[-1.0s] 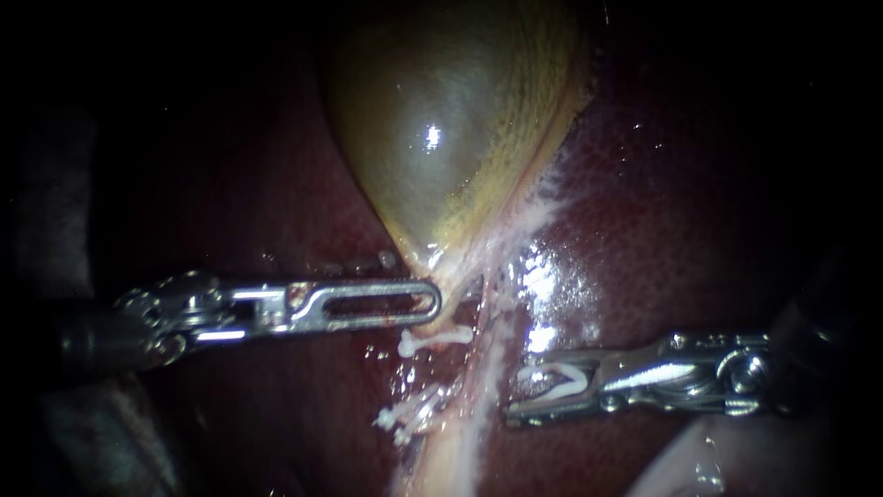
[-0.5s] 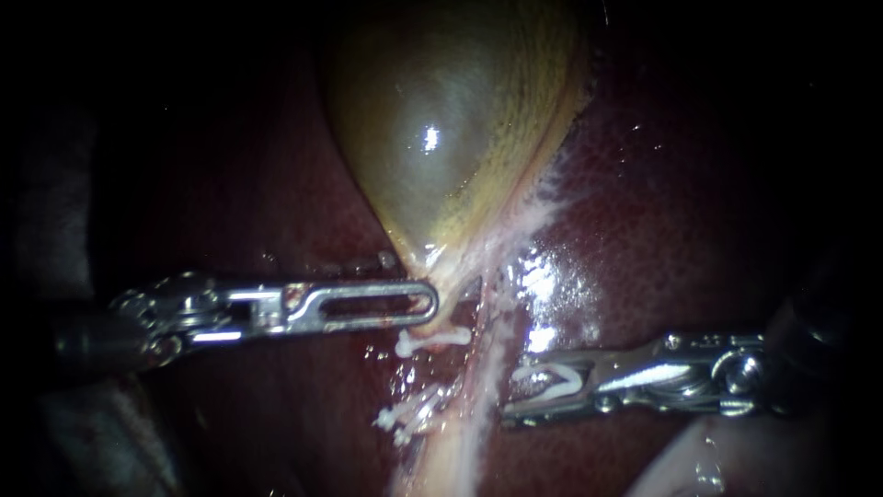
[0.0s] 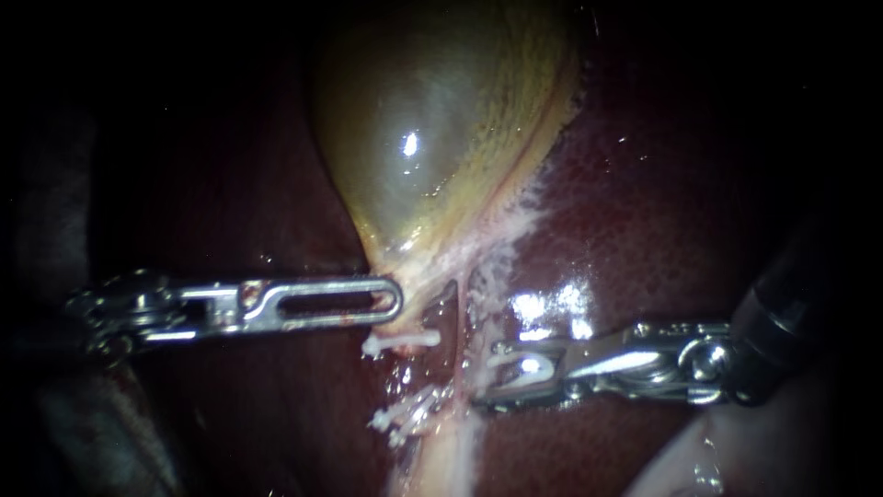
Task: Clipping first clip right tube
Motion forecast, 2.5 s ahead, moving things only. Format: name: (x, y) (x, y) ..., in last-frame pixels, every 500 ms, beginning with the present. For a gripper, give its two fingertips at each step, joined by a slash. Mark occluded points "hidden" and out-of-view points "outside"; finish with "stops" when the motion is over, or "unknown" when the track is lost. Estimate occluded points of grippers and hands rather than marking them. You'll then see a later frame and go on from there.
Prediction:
white surgical clip: (517, 376) (492, 368) (465, 369) (450, 375) (446, 380) (447, 382)
left gripper: (402, 298)/(396, 293) (386, 296)/(380, 291) stops
right gripper: (488, 356)/(473, 405) (467, 345)/(449, 397) (442, 347)/(421, 394) (426, 357)/(407, 399) (419, 366)/(405, 399) (416, 375)/(409, 396)

